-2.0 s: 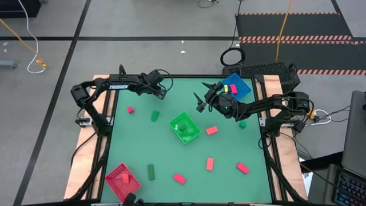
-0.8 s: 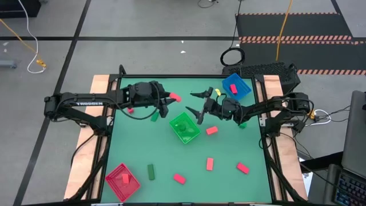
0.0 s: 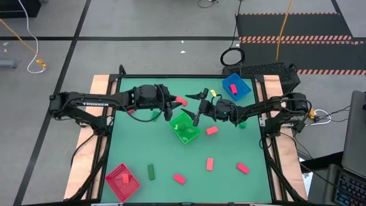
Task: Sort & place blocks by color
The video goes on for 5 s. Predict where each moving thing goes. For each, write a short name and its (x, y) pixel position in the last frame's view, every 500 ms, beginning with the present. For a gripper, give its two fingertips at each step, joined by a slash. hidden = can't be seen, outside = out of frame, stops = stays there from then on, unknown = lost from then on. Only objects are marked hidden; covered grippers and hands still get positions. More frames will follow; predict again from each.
red cylinder block: (181, 101) (172, 108) (158, 145) (134, 175) (127, 182) (124, 184) stops
robot's left gripper: (180, 99)/(182, 103) (172, 105)/(174, 109) (158, 145)/(159, 150) (134, 177)/(133, 182) (127, 175)/(127, 181) (128, 172)/(129, 182) (130, 132)/(137, 139) (127, 107)/(134, 113) stops
robot's right gripper: (181, 108)/(185, 96) (182, 108)/(186, 96) (188, 101)/(194, 90) (198, 98)/(204, 87) (199, 97)/(206, 86) (199, 97)/(206, 86) (200, 97)/(206, 85) (200, 93)/(207, 82) stops

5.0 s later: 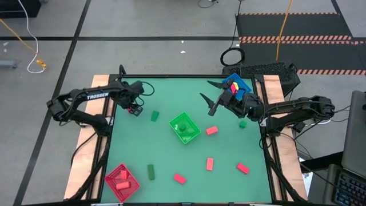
small red cube: (130, 109) (130, 109) (131, 109) (131, 110) hidden hidden (182, 96) (187, 100) (189, 103) (188, 107) (188, 118)
robot's left gripper: (126, 107)/(132, 111) (127, 107)/(134, 112) (127, 109)/(134, 113) (129, 110)/(133, 113) (134, 110)/(138, 112) (164, 99)/(167, 102) (184, 96)/(185, 100) (190, 103)/(191, 107) (191, 103)/(192, 107) (190, 104)/(191, 109) (186, 105)/(187, 111)
robot's right gripper: (201, 93)/(207, 82) (201, 93)/(207, 82) (201, 93)/(207, 82) (201, 93)/(207, 82) (201, 93)/(207, 81) (202, 90)/(209, 79) (193, 103)/(197, 90) (186, 109)/(190, 99) (186, 109)/(189, 101) (187, 105)/(188, 101) (191, 96)/(191, 96)

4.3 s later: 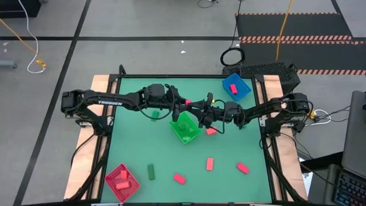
small red cube: (188, 103) (188, 114) (188, 124) (188, 133) (188, 133) (188, 133) (188, 133) (188, 133) (189, 133) hidden hidden
robot's left gripper: (191, 104)/(192, 109) (187, 103)/(188, 108) (185, 104)/(186, 107) (184, 111)/(185, 116) (184, 120)/(184, 128) (188, 134)/(186, 140) (188, 130)/(187, 136) (188, 131)/(187, 136) (189, 130)/(188, 134) (188, 132)/(187, 134) (188, 125)/(187, 133)
robot's right gripper: (187, 107)/(188, 103) (189, 101)/(189, 100) (191, 95)/(191, 94) (193, 90)/(196, 87) (201, 80)/(206, 74) (208, 79)/(213, 73) stops

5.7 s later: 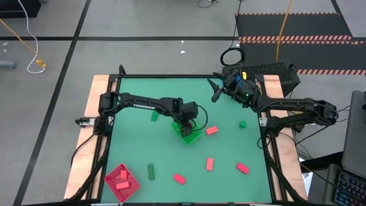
robot's left gripper: (187, 120)/(189, 128) (188, 122)/(190, 128) (187, 124)/(189, 130) (188, 124)/(189, 128) (190, 117)/(191, 122) (191, 104)/(192, 109) (191, 109)/(191, 112) (191, 109)/(191, 113) stops
robot's right gripper: (208, 78)/(213, 73) (208, 78)/(213, 73) (208, 78)/(213, 73) (208, 78)/(213, 73) (207, 80)/(211, 74) (201, 101)/(202, 93) (193, 116)/(194, 105) (189, 117)/(190, 106) (187, 117)/(188, 106) (187, 117)/(187, 109) (187, 115)/(187, 110)

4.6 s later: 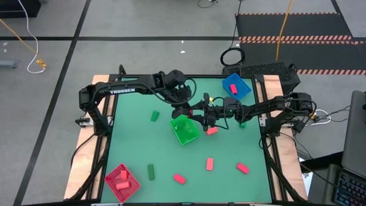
small red cube: (190, 112) (189, 112) (189, 111) (195, 100) (219, 79) (228, 86) (237, 92) (239, 93) stops
robot's left gripper: (191, 111)/(191, 115) (192, 111)/(191, 115) (193, 105)/(193, 111) (187, 91)/(187, 98) (172, 86)/(177, 94) (174, 94)/(178, 101) (172, 94)/(177, 101) (159, 95)/(164, 101) (157, 86)/(162, 93) (163, 75)/(168, 82) (165, 68)/(171, 75)
robot's right gripper: (187, 116)/(187, 109) (187, 115)/(187, 110) (187, 114)/(187, 109) (191, 100)/(192, 96) (219, 78)/(222, 75) (230, 79)/(233, 77) (232, 81)/(239, 78) (213, 88)/(219, 83) (210, 104)/(215, 97) (229, 111)/(236, 105) (240, 125)/(248, 121)

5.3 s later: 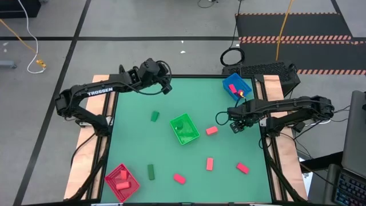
small green cube: hidden hidden hidden hidden hidden hidden (204, 116) (194, 125) (185, 137) stops
robot's left gripper: (167, 69)/(172, 76) (168, 70)/(173, 78) (168, 70)/(173, 78) (168, 70)/(173, 78) (168, 70)/(172, 78) (164, 73)/(168, 80) (162, 75)/(166, 83) stops
robot's right gripper: (242, 127)/(250, 123) (240, 125)/(248, 121) (239, 126)/(246, 122) (240, 129)/(247, 125) (241, 128)/(244, 125) (240, 126)/(243, 123) (206, 118)/(207, 115) (192, 128)/(192, 124) (188, 131)/(189, 124) (200, 132)/(201, 122) (212, 133)/(213, 124)

